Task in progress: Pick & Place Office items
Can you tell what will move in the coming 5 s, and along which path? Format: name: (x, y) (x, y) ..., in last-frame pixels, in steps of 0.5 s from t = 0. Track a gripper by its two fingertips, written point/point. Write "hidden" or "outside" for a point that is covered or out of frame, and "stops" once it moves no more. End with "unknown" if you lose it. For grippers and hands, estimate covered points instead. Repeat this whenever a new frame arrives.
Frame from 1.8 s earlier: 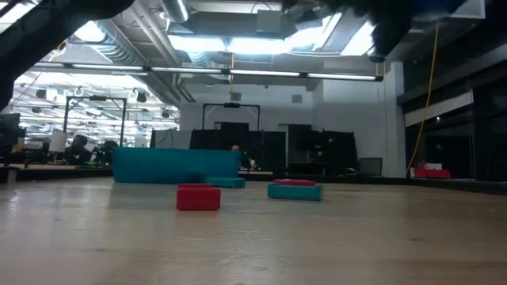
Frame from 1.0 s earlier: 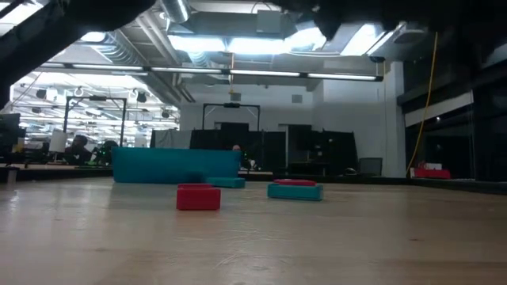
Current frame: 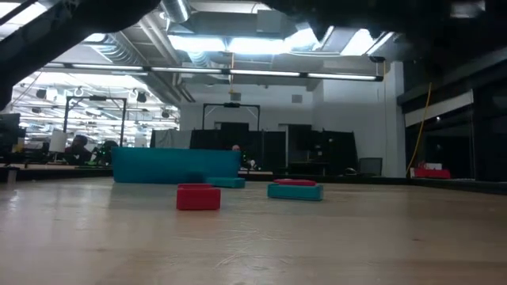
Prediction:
teal rectangular eraser: (295, 192) (295, 192) (295, 192) (295, 192) (295, 192) (307, 187) (389, 56) hidden hidden hidden hidden
robot's left gripper: outside (302, 59)/(299, 53) (287, 119)/(279, 116) (300, 156)/(290, 154) (299, 180)/(288, 179) (292, 211)/(287, 212) (390, 72)/(392, 59) outside outside outside outside

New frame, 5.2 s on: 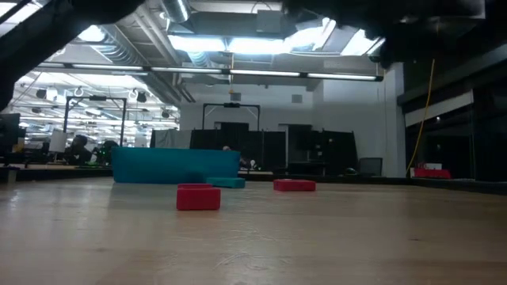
red rectangular eraser: (198, 197) (198, 197) (198, 197) (196, 197) (192, 197) (189, 196) (250, 139) (369, 32) (425, 3) hidden hidden
robot's left gripper: (480, 46)/(495, 3) (277, 82)/(277, 71) (269, 62)/(233, 46) (211, 159)/(169, 150) (228, 170)/(182, 164) (195, 212)/(145, 208) (206, 208)/(185, 205) (371, 52)/(372, 37) outside outside outside

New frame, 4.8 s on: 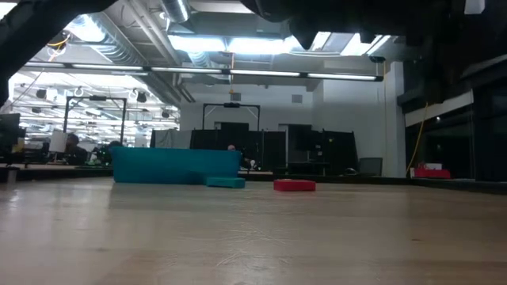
robot's left gripper: outside outside outside outside outside outside outside outside outside outside (180, 1)/outside
robot's right gripper: outside outside outside outside outside/(297, 20) (277, 86)/(273, 96) (281, 121)/(276, 130) (287, 124)/(280, 131) (302, 173)/(293, 175) (304, 183)/(294, 184) (299, 189)/(294, 189)

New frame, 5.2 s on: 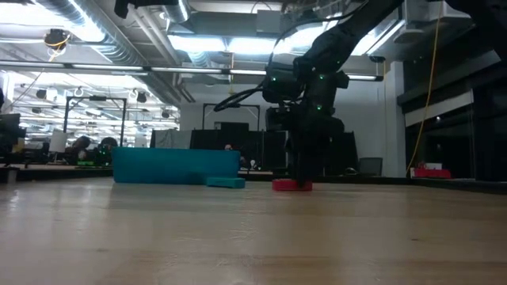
red rectangular eraser: (292, 185) (285, 120) (310, 56) (367, 24) (451, 49) hidden hidden hidden hidden hidden hidden
robot's left gripper: (180, 2)/outside (182, 3)/outside (182, 2)/outside outside outside outside outside outside outside outside outside
robot's right gripper: (298, 188)/(294, 189) (264, 137)/(264, 146) (319, 49)/(310, 69) (385, 15)/(369, 49) (494, 39)/(470, 74) outside outside outside (334, 28)/(333, 39) (232, 93)/(232, 93) (211, 106)/(221, 118)

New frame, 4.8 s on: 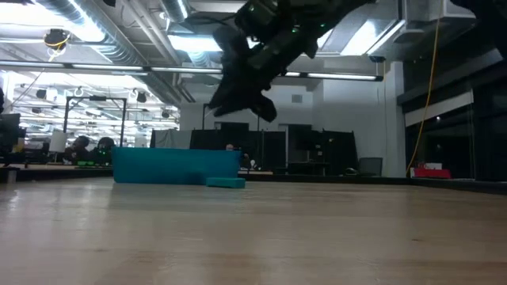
teal rectangular eraser: (226, 183) (226, 183) (226, 183) (226, 183) (222, 183) (221, 183) (221, 183) (223, 183) (225, 183) (223, 182) (237, 157)
robot's right gripper: (208, 106)/(212, 112) (217, 115)/(234, 129) (226, 138)/(242, 149) (218, 160)/(234, 168) (215, 170)/(230, 180) (198, 141)/(213, 153) (213, 168)/(230, 178) (213, 186)/(231, 192) (222, 190)/(231, 192) (215, 182)/(225, 189) (227, 154)/(235, 168)

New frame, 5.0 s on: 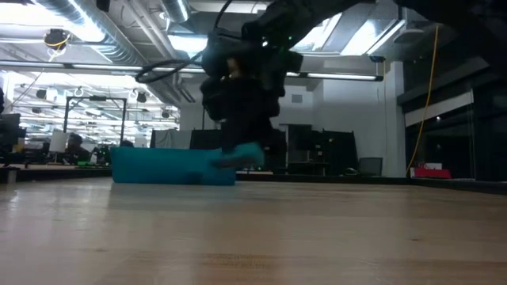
teal rectangular eraser: (237, 157) (263, 85) (297, 77) (328, 67) (342, 55) (351, 44) hidden hidden hidden hidden hidden
robot's left gripper: outside outside outside outside (138, 19)/(135, 3) (134, 65)/(131, 48) (134, 70)/(131, 53) (134, 70)/(130, 52) (134, 71)/(130, 53) (133, 82)/(130, 64) (130, 80)/(124, 63)
robot's right gripper: (227, 154)/(235, 168) (260, 84)/(262, 101) (288, 76)/(288, 89) (330, 65)/(331, 79) (329, 60)/(331, 75) (340, 41)/(341, 60) outside outside outside outside outside

